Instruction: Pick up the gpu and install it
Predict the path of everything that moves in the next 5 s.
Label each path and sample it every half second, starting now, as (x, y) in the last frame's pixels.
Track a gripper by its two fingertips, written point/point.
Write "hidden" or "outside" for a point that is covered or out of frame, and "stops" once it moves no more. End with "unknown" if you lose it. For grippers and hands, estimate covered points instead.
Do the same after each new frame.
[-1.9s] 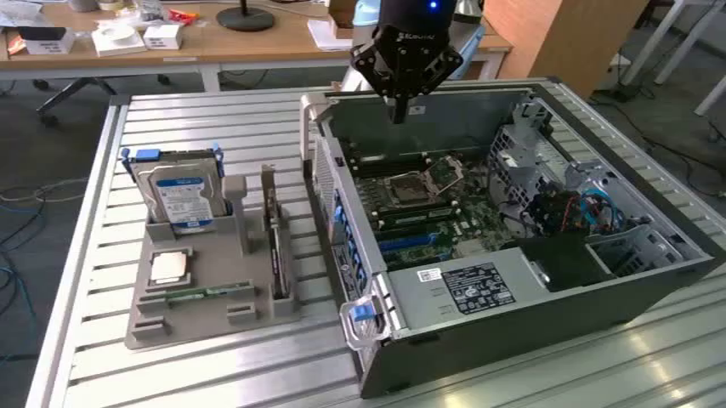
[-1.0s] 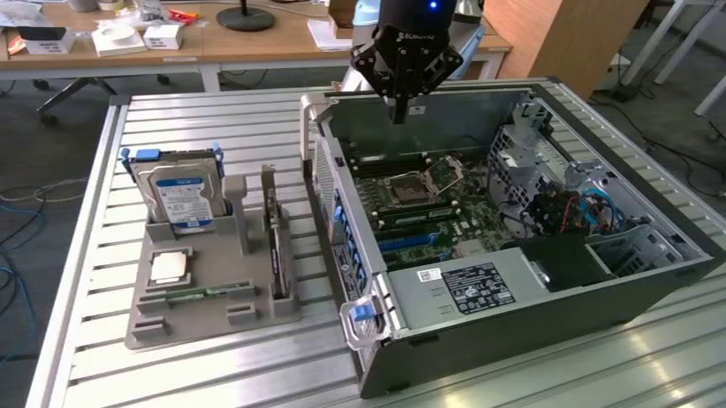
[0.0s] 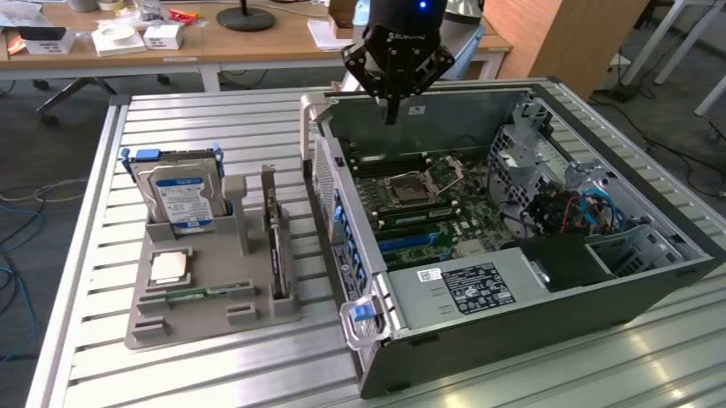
gripper: (390, 120)/(390, 120) (383, 121)/(382, 121) (377, 121)/(376, 121) (372, 122)/(372, 122) (366, 122)/(366, 122) (366, 122)/(366, 122) (366, 122)/(366, 122) (365, 122)/(365, 122) (361, 123)/(361, 123) (353, 124)/(352, 124) (343, 124)/(343, 124)

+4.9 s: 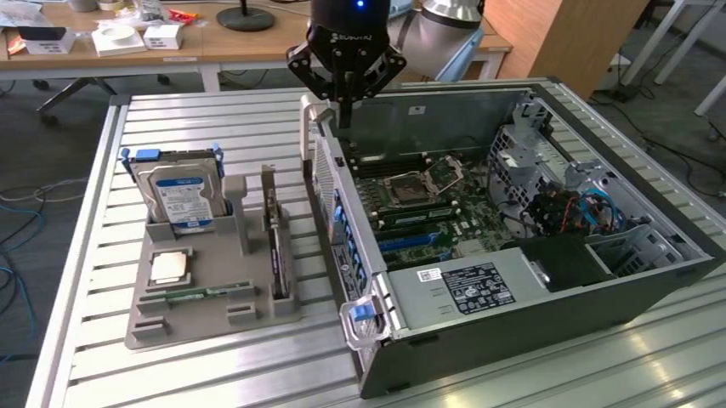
gripper: (345, 124)/(345, 124) (337, 125)/(337, 125) (328, 126)/(328, 126) (319, 127)/(319, 127) (308, 128)/(308, 128) (296, 129)/(296, 129) (285, 131)/(284, 131) (278, 131)/(278, 131) stops

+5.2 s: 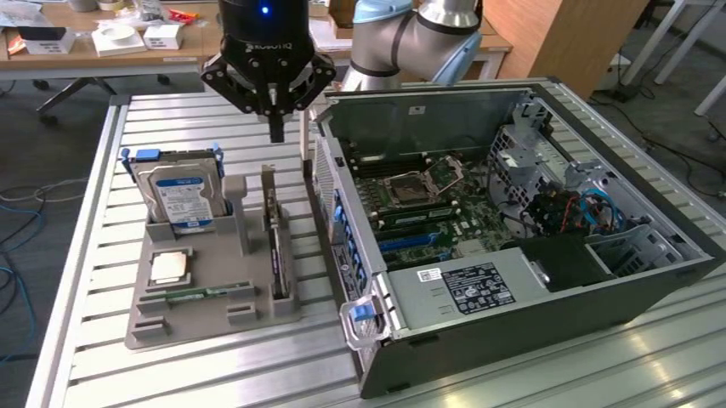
gripper: (278, 138)/(278, 138) (278, 145)/(278, 145) (279, 152)/(279, 152) (279, 158)/(279, 158) (279, 158)/(279, 158) (275, 159)/(275, 159) (268, 160)/(268, 160) (264, 160)/(263, 160) stops

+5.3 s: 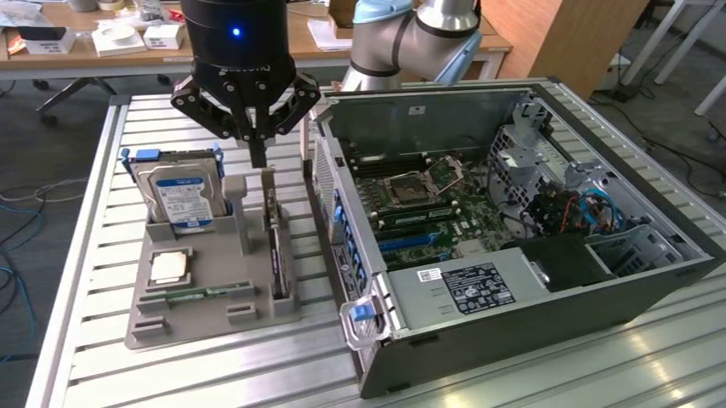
gripper: (260, 165)/(260, 165) (260, 165)/(260, 165) (261, 165)/(260, 165) (271, 164)/(250, 166) (278, 162)/(242, 166) (278, 163)/(242, 166) (279, 168)/(243, 171) (279, 173)/(244, 176) (280, 177)/(245, 181) (280, 181)/(246, 185) (280, 185)/(246, 188)

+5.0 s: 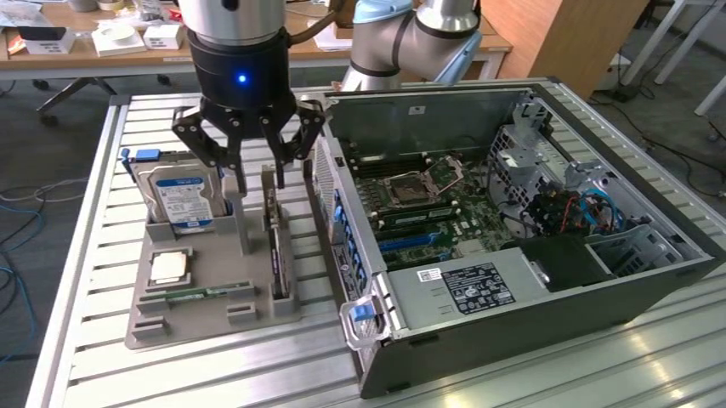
gripper: (280, 185)/(246, 188) (280, 187)/(247, 191) (281, 189)/(247, 193) (281, 193)/(248, 196) (281, 197)/(248, 200) (282, 200)/(249, 204) (282, 203)/(250, 207) (282, 207)/(250, 211) (283, 210)/(251, 214) stops

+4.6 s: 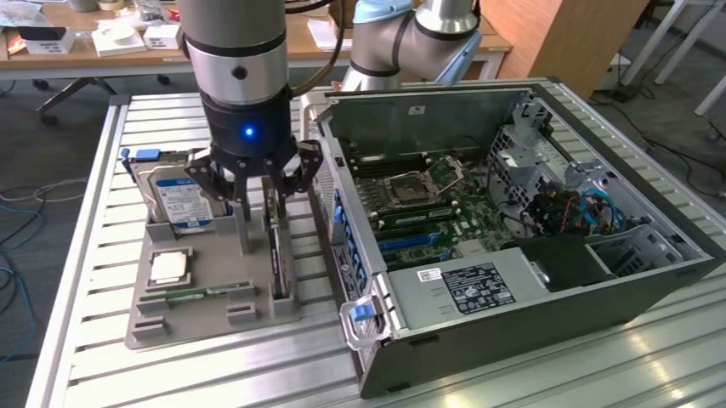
gripper: (283, 213)/(251, 217) (283, 216)/(252, 220) (284, 220)/(253, 224) (284, 222)/(253, 226) (285, 222)/(255, 226) (286, 224)/(256, 227) (286, 228)/(257, 231) (288, 228)/(258, 232) (289, 239)/(260, 243) (290, 249)/(263, 253) (290, 245)/(262, 249)

